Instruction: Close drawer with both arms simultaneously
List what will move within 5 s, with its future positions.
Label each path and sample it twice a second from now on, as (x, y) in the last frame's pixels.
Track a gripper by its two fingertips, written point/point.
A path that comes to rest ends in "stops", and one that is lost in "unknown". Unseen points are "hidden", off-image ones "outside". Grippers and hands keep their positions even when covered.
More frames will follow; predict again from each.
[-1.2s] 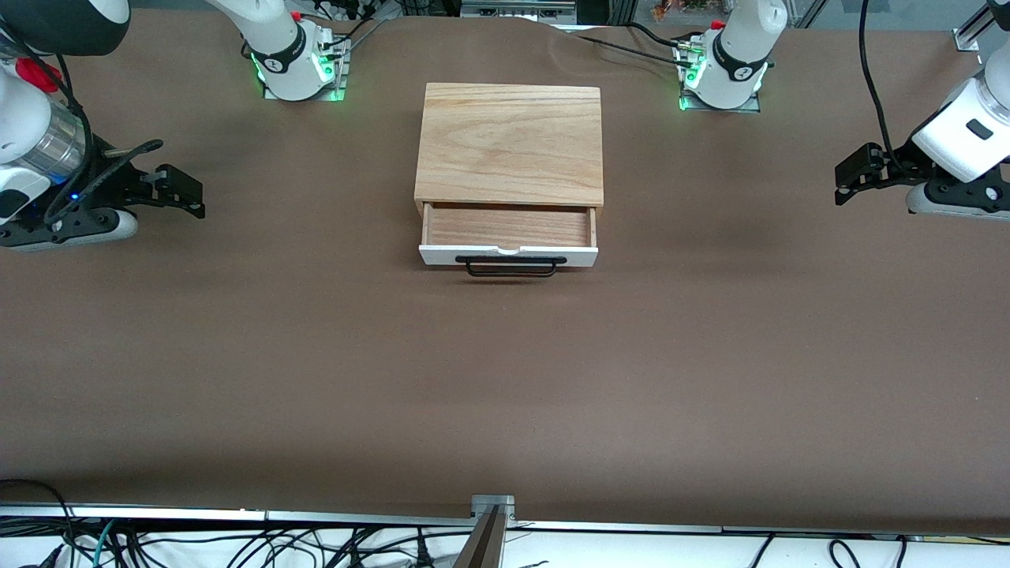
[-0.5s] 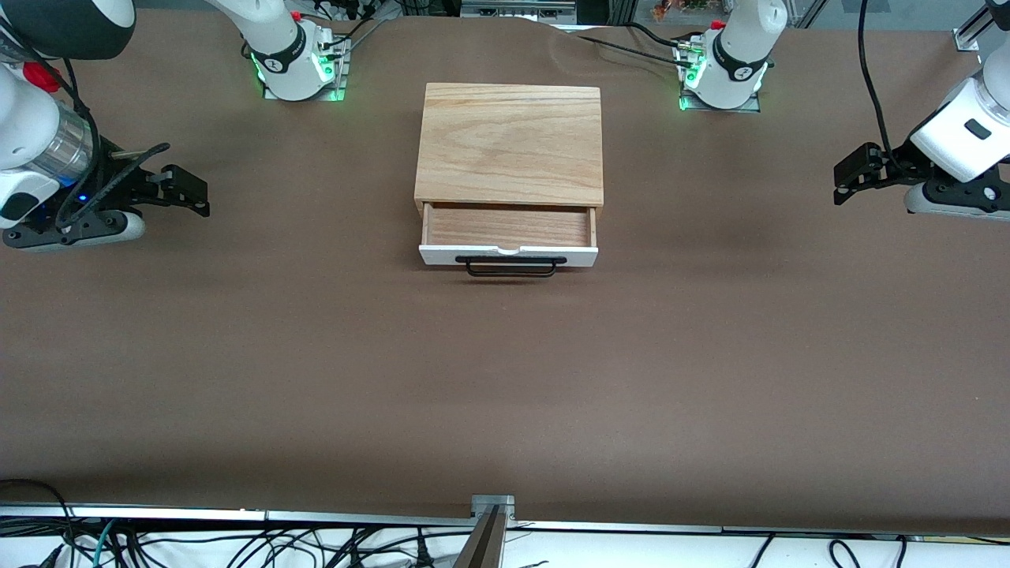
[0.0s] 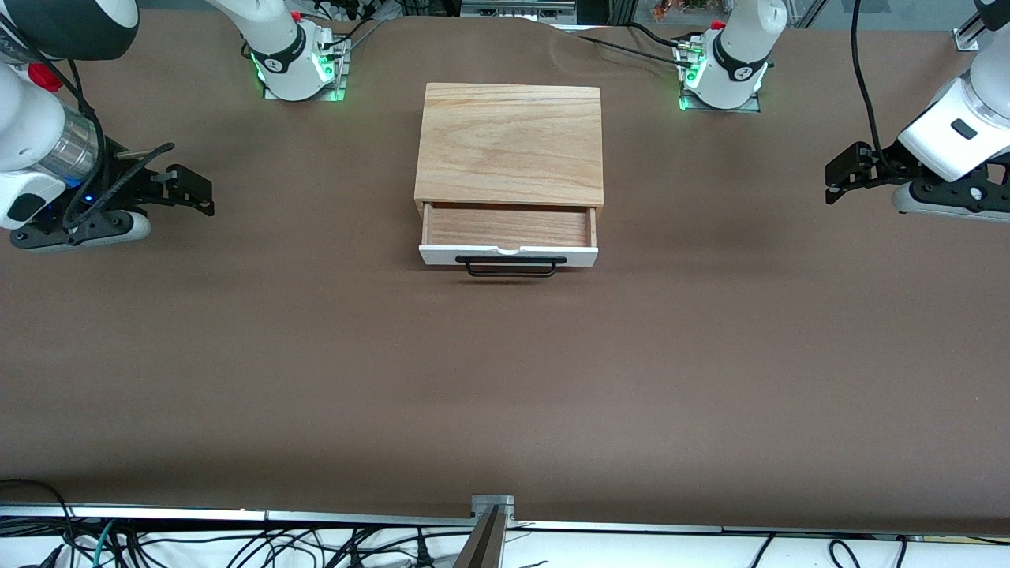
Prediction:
robot's left gripper: (829, 198)/(896, 206) (826, 198)/(893, 206) (817, 198)/(883, 207) (808, 198)/(874, 208) (807, 198)/(873, 208) (807, 198)/(873, 208) (753, 194)/(813, 210) (637, 232)/(683, 252) (562, 272)/(604, 288) (539, 266)/(577, 278) (533, 260)/(570, 267)
robot's right gripper: (148, 220)/(209, 211) (150, 220)/(210, 211) (152, 220)/(212, 211) (153, 220)/(213, 211) (153, 220)/(213, 211) (154, 220)/(214, 211) (223, 230)/(272, 218) (362, 282)/(401, 272) (416, 281)/(453, 272) (430, 266)/(466, 257) (437, 261)/(473, 252)

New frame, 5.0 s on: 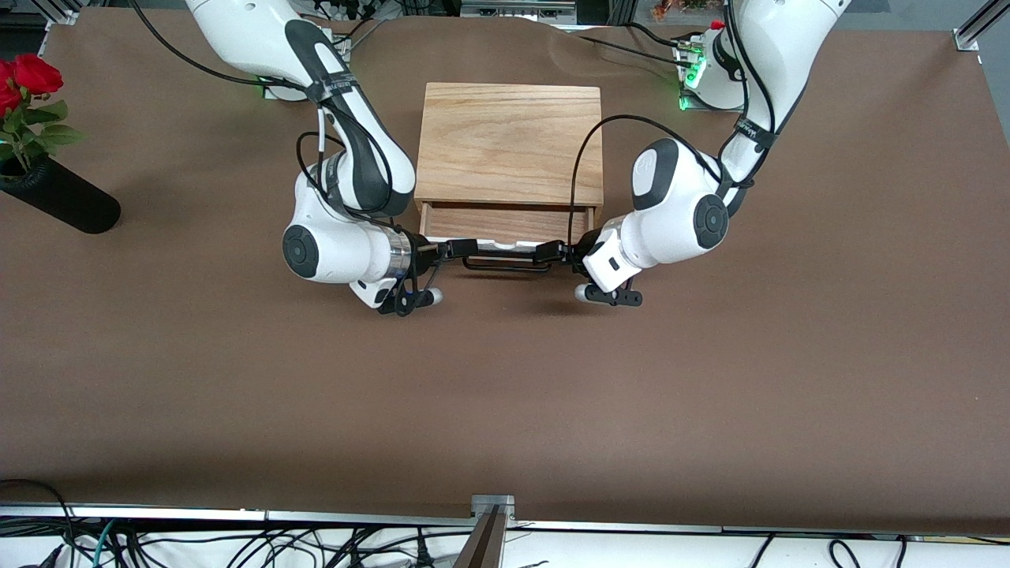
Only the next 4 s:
white-fronted wooden drawer with black handle: (510, 204) (508, 193) (508, 166) stops
robot's left gripper: (533, 260)/(570, 267) (529, 251)/(565, 257) (525, 214)/(562, 222) (528, 211)/(564, 220) (574, 217)/(617, 233) (674, 243)/(728, 261) (783, 218)/(848, 228) (836, 199)/(910, 209) (852, 202)/(926, 211)
robot's right gripper: (437, 261)/(473, 252) (436, 251)/(472, 242) (441, 222)/(476, 213) (434, 227)/(469, 219) (348, 262)/(388, 255) (225, 270)/(279, 261) (167, 228)/(225, 218) (142, 213)/(201, 205) (136, 213)/(196, 205)

